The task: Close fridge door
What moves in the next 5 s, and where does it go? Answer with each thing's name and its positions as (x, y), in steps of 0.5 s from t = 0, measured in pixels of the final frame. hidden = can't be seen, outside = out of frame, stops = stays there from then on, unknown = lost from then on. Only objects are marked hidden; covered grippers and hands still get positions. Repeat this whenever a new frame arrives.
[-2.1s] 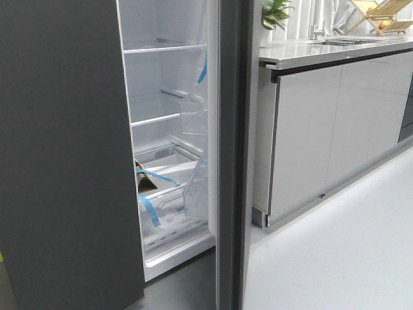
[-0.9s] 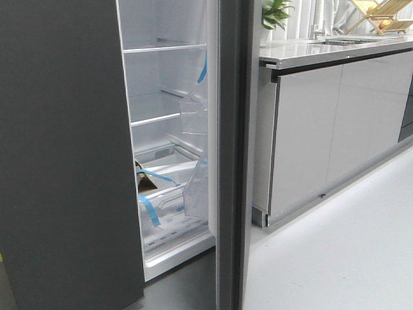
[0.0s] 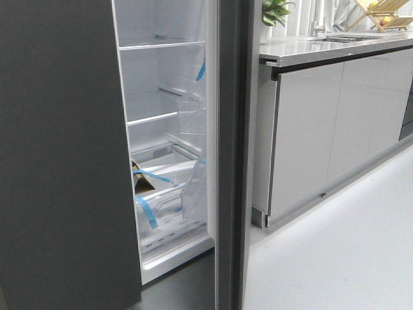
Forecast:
dark gray fridge door: (227, 148) (228, 154) (239, 157) (250, 156) (257, 157) (265, 158) (274, 157) stops

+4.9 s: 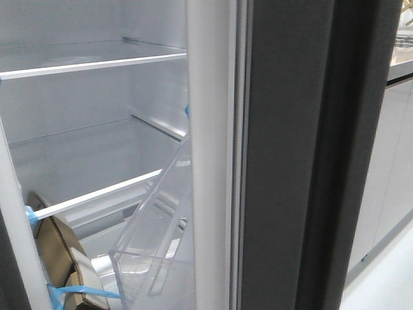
dark gray fridge door: (274, 157) (274, 157) (274, 157) (271, 157) (215, 157) (193, 156) (184, 155) (167, 150) (150, 149) (141, 151) (142, 151)

